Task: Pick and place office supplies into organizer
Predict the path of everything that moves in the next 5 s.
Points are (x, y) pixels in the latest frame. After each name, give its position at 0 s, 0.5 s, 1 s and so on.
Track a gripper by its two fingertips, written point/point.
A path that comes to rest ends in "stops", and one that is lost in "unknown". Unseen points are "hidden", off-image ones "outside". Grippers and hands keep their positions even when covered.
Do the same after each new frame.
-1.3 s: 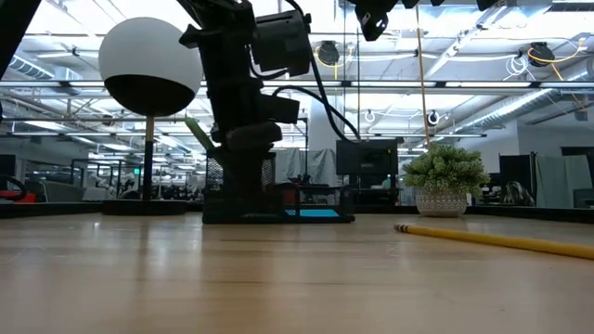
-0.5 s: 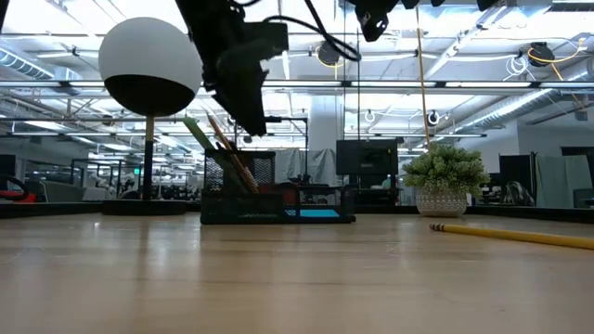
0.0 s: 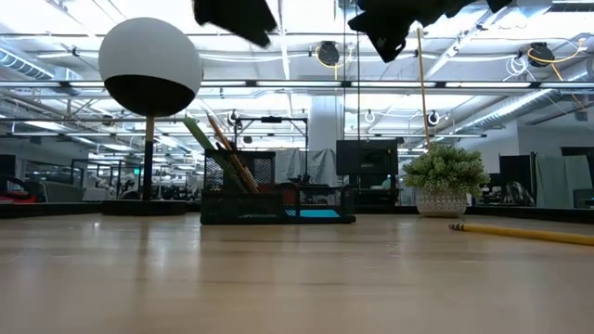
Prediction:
yellow pencil: (531, 235) (538, 233) (546, 232) (553, 230) (559, 228) (565, 227) (572, 226) (577, 225) (584, 224) (590, 224) (591, 224)
robot's left gripper: (269, 46)/(276, 34) outside outside outside outside outside outside outside outside stops
robot's right gripper: (356, 4)/(348, 21) (355, 3)/(350, 19) outside/(351, 13) (354, 17)/(354, 34) (392, 82)/(399, 89) (502, 112)/(512, 108) (540, 149)/(551, 146) outside outside outside outside

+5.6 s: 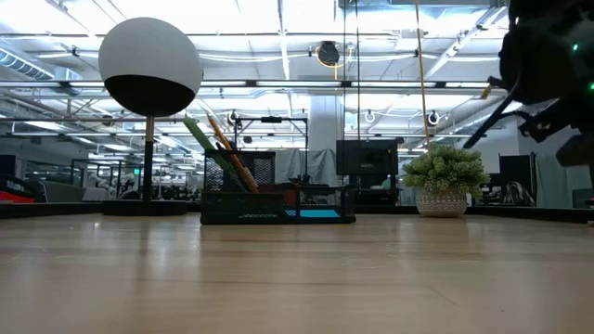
robot's right gripper: outside outside (591, 194)/(592, 184) outside outside outside (588, 216)/(588, 209) (588, 206)/(584, 199) outside/(585, 191) outside outside

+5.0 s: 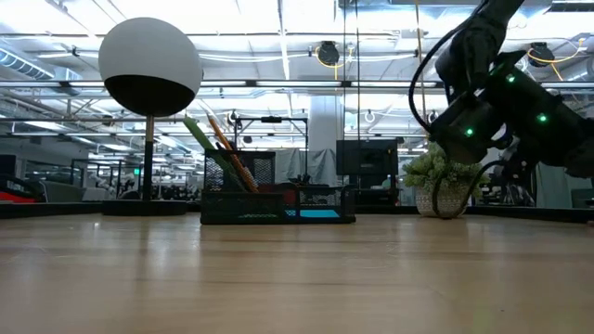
yellow pencil: (591, 224) (591, 224) (592, 224) hidden hidden hidden hidden hidden hidden hidden (587, 237)
robot's right gripper: outside outside outside outside outside outside outside outside outside (519, 217)/(523, 225) (471, 183)/(475, 192)

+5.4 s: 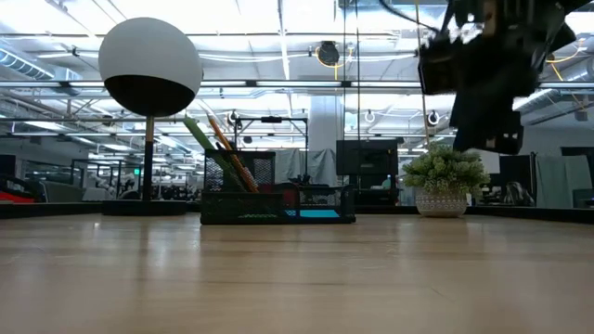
robot's right gripper: (450, 127)/(453, 146) (429, 28)/(426, 59) (466, 4)/(455, 41) outside/(497, 32) outside/(517, 19) outside outside outside outside outside outside

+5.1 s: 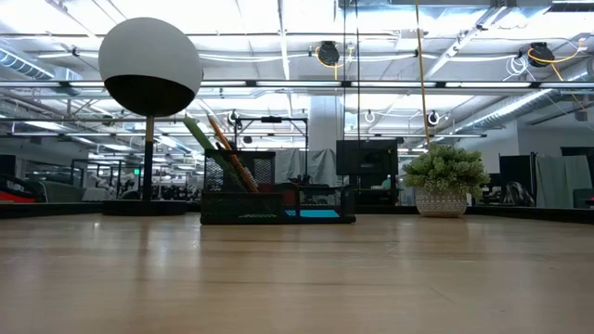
yellow pencil: hidden hidden hidden hidden hidden (534, 196) (444, 145) (340, 119) (272, 106) (269, 72) (267, 65)
robot's right gripper: outside outside outside outside outside (521, 205)/(520, 205) (383, 114)/(383, 115) (288, 71)/(288, 71) (254, 77)/(255, 78) (258, 26)/(258, 26) (265, 36)/(265, 36)

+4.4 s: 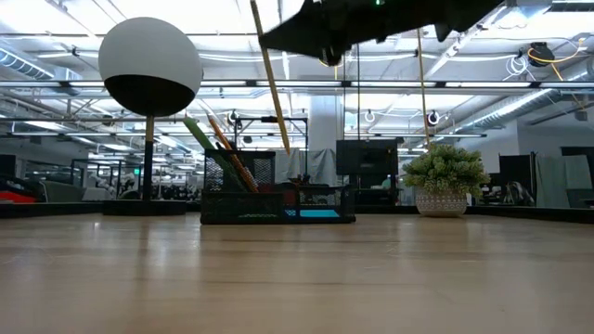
yellow pencil: (269, 74) (266, 63) (271, 72) (269, 86) (266, 112) (265, 130) (261, 142) (249, 153) stops
robot's left gripper: outside outside (182, 4)/(193, 4) (182, 9)/(193, 8) (182, 9)/(193, 8) (182, 9)/(193, 8) (182, 11)/(193, 10) (182, 12)/(192, 11) (177, 13)/(185, 15) (191, 9)/(199, 8) (239, 28)/(241, 23)
robot's right gripper: (262, 44)/(262, 44) (264, 30)/(265, 30) (271, 42)/(271, 42) (267, 55)/(267, 55) (263, 77)/(263, 77) (264, 110)/(264, 110) (263, 108)/(264, 110) (262, 102)/(265, 105) (270, 72)/(273, 79) (291, 57)/(293, 69) (288, 35)/(289, 47)

